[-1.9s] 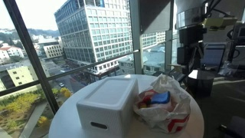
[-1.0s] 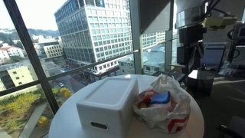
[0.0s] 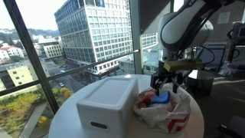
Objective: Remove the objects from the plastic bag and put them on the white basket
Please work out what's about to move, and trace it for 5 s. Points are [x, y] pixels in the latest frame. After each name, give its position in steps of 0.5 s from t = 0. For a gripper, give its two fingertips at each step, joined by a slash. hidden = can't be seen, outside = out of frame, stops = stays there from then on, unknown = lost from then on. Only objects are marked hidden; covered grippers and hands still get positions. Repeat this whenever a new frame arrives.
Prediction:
blue sponge: [161, 98] [161, 98] [161, 98] [158, 94] [148, 77] [137, 60] [122, 53] [112, 74] [110, 91] [102, 127] hidden
pale pink cloth: [162, 104] [162, 104] [163, 104] [161, 101] [151, 89] [142, 76] [128, 69] [121, 83] [124, 90] stops
yellow item with black cord: [145, 105] [145, 106] [145, 106] [145, 106] [147, 106] [150, 107] [152, 109] stops
gripper: [174, 93]/[158, 95] [171, 95]/[156, 94] [168, 100]/[157, 99] [162, 100]/[158, 99] [157, 89]/[154, 89] [144, 62]/[140, 62] [123, 51]/[120, 52] [113, 78]/[110, 79] [119, 79]/[109, 81] [117, 54]/[100, 54] [118, 53]/[101, 54]

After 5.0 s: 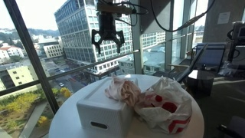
red plush vegetable with green leaves: [168, 108] [168, 108] [168, 108] [168, 108] [168, 108] [168, 108] [168, 109] [166, 109] [161, 102] [156, 88] [140, 74]
gripper: [118, 53]/[101, 54] [134, 62]/[117, 64] [149, 74]/[131, 74] [166, 94]/[149, 90] [168, 97]/[152, 92] [175, 106]/[158, 102] [176, 107]/[161, 104] [171, 107]/[163, 105] [165, 99]/[163, 98] [158, 79]/[156, 78] [140, 63]/[139, 63]

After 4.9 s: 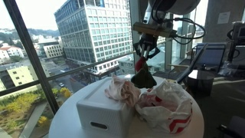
red plush vegetable with green leaves: [143, 74] [122, 74] [115, 80] [111, 83] stops
gripper: [144, 65]/[142, 64] [121, 63]/[119, 63] [115, 70]/[107, 69] [126, 65]/[111, 62] [157, 86]/[141, 82] [168, 98]/[151, 94] [168, 101]/[151, 97] [169, 107]/[152, 103] [166, 111]/[150, 107] [169, 109]/[154, 104] [167, 109]/[155, 105]

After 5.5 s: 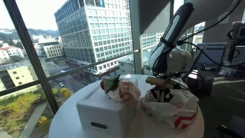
yellow item with black cord: hidden hidden hidden hidden hidden hidden hidden [165, 101] [164, 83] [149, 71] [127, 70]
gripper: [163, 107]/[159, 106] [162, 99]/[158, 98] [163, 98]/[155, 97] [167, 99]/[153, 96] [173, 104]/[158, 102] [171, 106]/[157, 104] [169, 110]/[158, 108] [171, 107]/[161, 105] [174, 90]/[162, 88] [157, 76]/[145, 74] [129, 75]/[118, 74]

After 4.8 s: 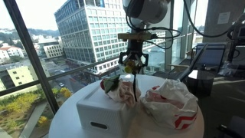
red plush vegetable with green leaves: [110, 84] [106, 87] [102, 90] stops
yellow item with black cord: [131, 68] [122, 73] [113, 79] [110, 82] stops
gripper: [139, 74]/[127, 73] [122, 79]/[112, 79] [117, 87]/[106, 88] [116, 77]/[102, 78] [138, 74]/[124, 74] [161, 84]/[146, 81] [168, 90]/[153, 86] [170, 99]/[154, 95] [170, 102]/[156, 98] [170, 100]/[158, 95] [166, 103]/[155, 97]

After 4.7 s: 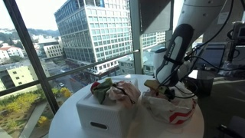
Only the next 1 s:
gripper: [169, 101]/[158, 96] [168, 99]/[157, 93] [173, 89]/[159, 85]

